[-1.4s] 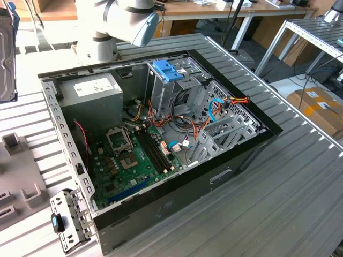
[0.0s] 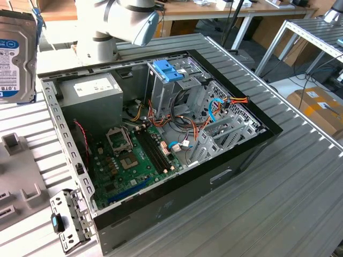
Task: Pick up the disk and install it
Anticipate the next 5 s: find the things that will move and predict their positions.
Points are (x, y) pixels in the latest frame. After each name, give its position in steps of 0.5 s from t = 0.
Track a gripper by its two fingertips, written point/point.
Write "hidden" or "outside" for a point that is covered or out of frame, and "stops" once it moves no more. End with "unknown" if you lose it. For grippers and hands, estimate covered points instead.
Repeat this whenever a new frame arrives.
hard disk in blue caddy: (0, 58) (8, 60) (16, 62) (25, 64) (26, 66) (26, 66) (27, 67) (28, 67) (29, 69) (27, 70) (23, 71)
gripper: outside outside/(2, 53) (10, 46)/(15, 57) (13, 50)/(17, 61) (14, 52)/(19, 63) (15, 53)/(19, 64) (15, 53)/(20, 64) (16, 54)/(20, 66) (15, 56)/(19, 68) (12, 59)/(16, 70) (6, 61)/(10, 72)

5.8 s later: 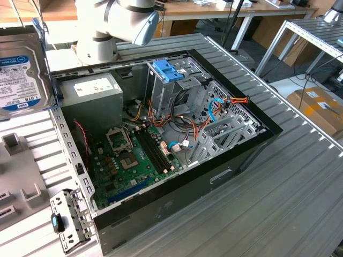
hard disk in blue caddy: (13, 73) (12, 74) (7, 68) (3, 64) (4, 65) (5, 71) (6, 73) (4, 68) (0, 56) stops

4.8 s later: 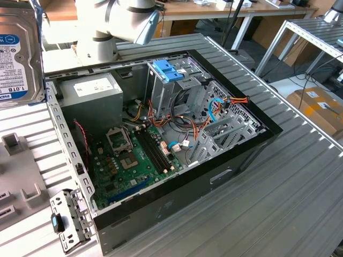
hard disk in blue caddy: (0, 56) (0, 57) (0, 58) (0, 59) (0, 60) (0, 61) (0, 62) (1, 63) (1, 64) (1, 65) (2, 67)

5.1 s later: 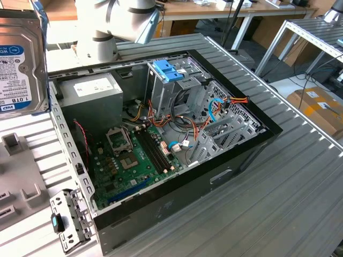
hard disk in blue caddy: (2, 67) (2, 69) (3, 71) (4, 73) (4, 75) (5, 77) (6, 79) (7, 81) (8, 83) (9, 85) (10, 88)

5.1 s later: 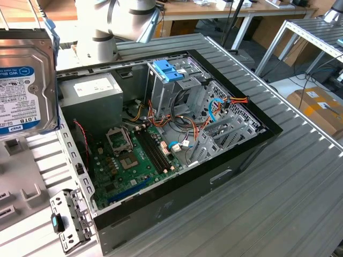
hard disk in blue caddy: (10, 88) (11, 91) (12, 94) (13, 96) (15, 98) (16, 101) (17, 103) (18, 106) (19, 108) (21, 110) (22, 111)
gripper: outside outside outside outside outside outside outside outside outside/(1, 112) outside/(2, 114) outside/(4, 115)

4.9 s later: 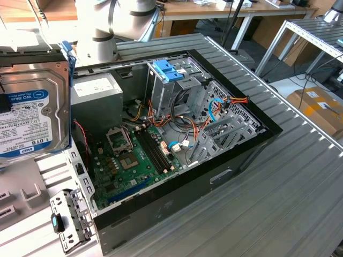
hard disk in blue caddy: (22, 111) (23, 111) (26, 111) (29, 111) (33, 111) (35, 112) (38, 113) (42, 113) (44, 113) (46, 113) (49, 113)
gripper: outside/(4, 115) outside/(4, 115) (3, 97)/(9, 115) (9, 98)/(15, 116) (13, 98)/(20, 117) (16, 99)/(23, 117) (20, 100)/(27, 118) (26, 100)/(33, 119) (29, 100)/(36, 119) (33, 100)/(40, 118) (35, 101)/(43, 119)

